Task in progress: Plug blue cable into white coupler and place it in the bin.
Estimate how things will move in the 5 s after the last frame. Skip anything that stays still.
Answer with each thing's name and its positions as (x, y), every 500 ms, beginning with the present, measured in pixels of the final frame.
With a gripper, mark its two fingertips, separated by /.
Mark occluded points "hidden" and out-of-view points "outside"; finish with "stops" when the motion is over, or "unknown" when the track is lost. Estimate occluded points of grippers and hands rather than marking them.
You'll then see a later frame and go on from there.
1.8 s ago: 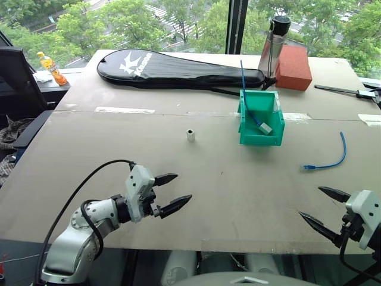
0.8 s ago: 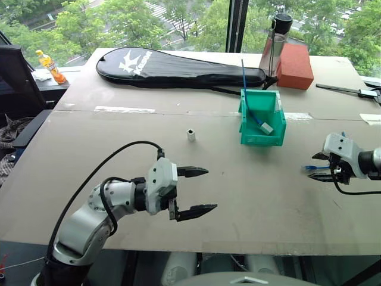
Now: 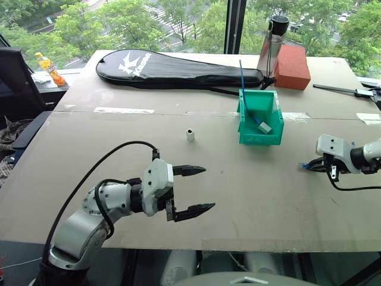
blue network cable: (338, 162) (278, 171) (263, 173) (262, 173) (263, 171) (269, 160) (282, 137) (296, 115) (301, 109) (301, 107) (295, 104)
left gripper: (206, 169)/(215, 204) (202, 164)/(210, 194) (199, 157)/(207, 186) (207, 156)/(213, 178) (222, 165)/(225, 174) (232, 160)/(234, 165) (243, 141)/(244, 147) (253, 122)/(254, 129) (253, 121)/(254, 128) (212, 116)/(219, 127) (183, 123)/(193, 131)
right gripper: (308, 164)/(306, 168) (249, 174)/(248, 178) (241, 159)/(237, 179) (262, 152)/(249, 182) (284, 164)/(263, 191) (287, 160)/(266, 184) (272, 138)/(261, 153) (258, 115)/(255, 122) (256, 116)/(254, 121) (256, 116)/(255, 120) (249, 117)/(248, 121)

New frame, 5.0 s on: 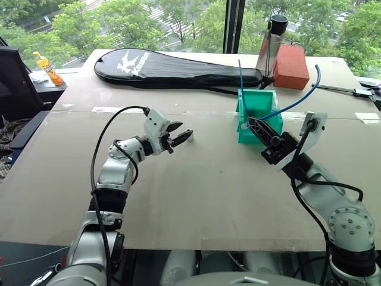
blue network cable: (295, 104) (296, 107) (297, 108) (299, 111) (301, 112) (302, 114) (301, 103) (276, 104) (247, 116) (235, 122) (234, 125)
white coupler: (189, 135) (189, 135) (191, 134) (191, 134) (192, 134) (193, 133) (218, 144) (240, 157) (243, 164) (241, 166) (241, 166)
left gripper: (183, 123)/(193, 131) (186, 126)/(195, 136) (182, 125)/(189, 135) (185, 125)/(190, 136) (189, 126)/(194, 137) (193, 128)/(196, 137) (218, 143)/(220, 149) (240, 156)/(243, 163) (243, 161)/(246, 169) (241, 163)/(244, 170) (241, 164)/(243, 171)
right gripper: (249, 117)/(248, 121) (249, 120)/(248, 124) (251, 121)/(249, 125) (252, 124)/(251, 127) (254, 125)/(252, 129) (255, 126)/(254, 130) (256, 129)/(256, 133) (252, 142)/(251, 146) (243, 152)/(242, 157) (238, 154)/(237, 159) (238, 155)/(238, 161)

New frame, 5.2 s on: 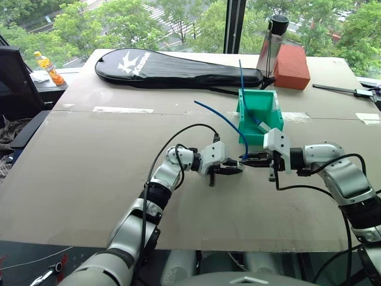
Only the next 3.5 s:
blue network cable: (234, 127) (229, 130) (228, 130) (224, 117) (232, 43) (237, 65) (243, 87) (246, 101)
white coupler: (240, 166) (239, 167) (239, 167) (240, 159) (257, 102) (258, 114) (260, 125) (261, 132)
left gripper: (240, 164)/(243, 171) (239, 164)/(241, 172) (239, 165)/(241, 172) (239, 156)/(242, 163) (258, 105)/(262, 108) (238, 111)/(246, 119) (217, 117)/(229, 129) (185, 140)/(199, 155)
right gripper: (239, 157)/(239, 162) (237, 158)/(237, 163) (236, 159)/(237, 164) (246, 144)/(240, 166) (305, 152)/(282, 167) (312, 144)/(288, 162) (319, 137)/(294, 157) (321, 143)/(298, 164)

